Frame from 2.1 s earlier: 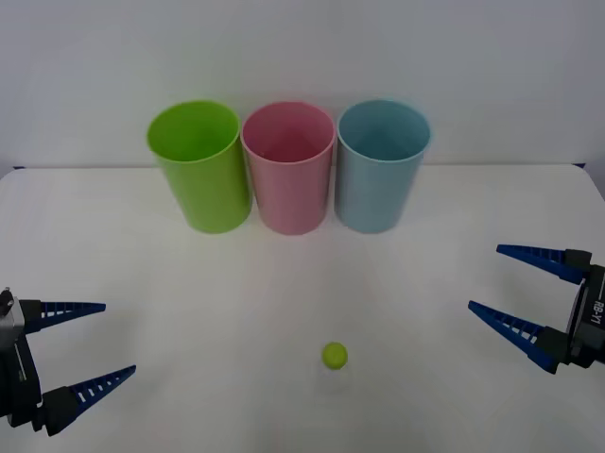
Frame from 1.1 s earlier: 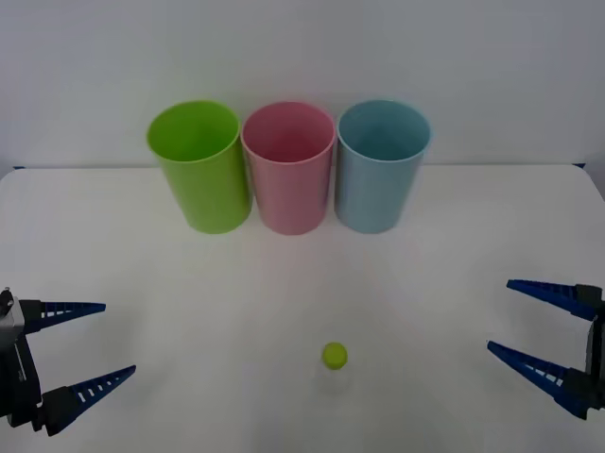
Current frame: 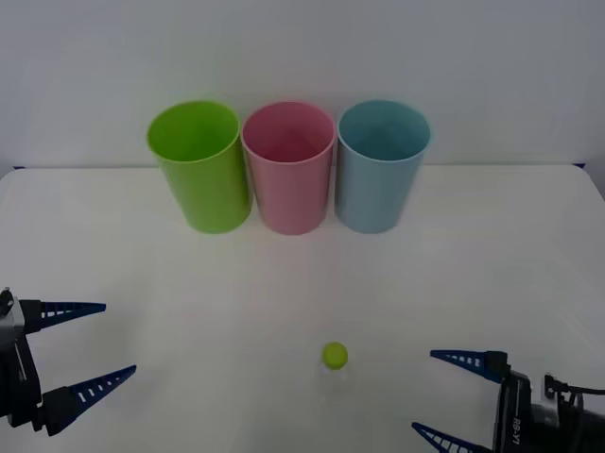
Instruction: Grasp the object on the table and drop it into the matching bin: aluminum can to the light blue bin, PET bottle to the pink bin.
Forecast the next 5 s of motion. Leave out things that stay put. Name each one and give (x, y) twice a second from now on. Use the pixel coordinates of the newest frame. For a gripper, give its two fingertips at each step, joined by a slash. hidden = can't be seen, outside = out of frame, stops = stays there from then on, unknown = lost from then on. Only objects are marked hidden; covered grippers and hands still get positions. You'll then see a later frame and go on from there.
clear PET bottle with green cap: (334, 377) (334, 377) (334, 377) (334, 377) (334, 377) (335, 375) (341, 367) (356, 344) (371, 321) (384, 246) (356, 142)
robot's right gripper: (414, 420)/(431, 355) (372, 418)/(392, 354) (343, 413)/(367, 351) (323, 408)/(349, 346) (305, 407)/(332, 345) (303, 403)/(329, 345) (313, 375)/(318, 364) (319, 374)/(320, 373) (340, 338)/(340, 337) (345, 241)/(346, 240) (323, 142)/(324, 141)

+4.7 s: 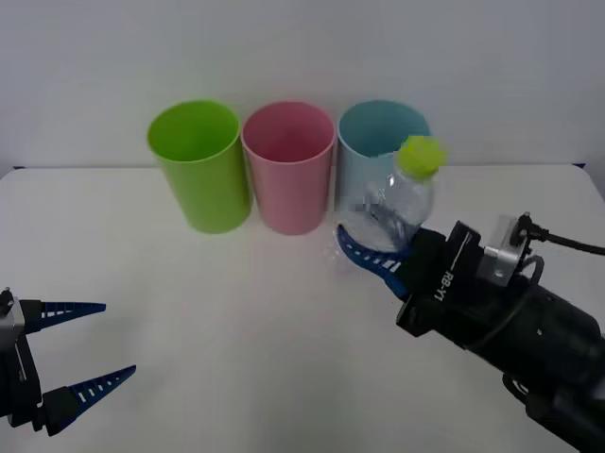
clear PET bottle with green cap: (388, 210) (341, 108) (315, 75) (292, 47) (292, 72) (289, 77) (288, 127) (286, 177) (287, 184) stops
robot's right gripper: (344, 209)/(345, 208) (313, 116)/(313, 115) (284, 59)/(285, 58) (275, 50)/(276, 50) (280, 76)/(281, 76) (278, 83)/(283, 80) (257, 94)/(303, 70) (256, 95)/(303, 70) (257, 93)/(304, 63) (311, 169)/(354, 125) (369, 248)/(408, 198)

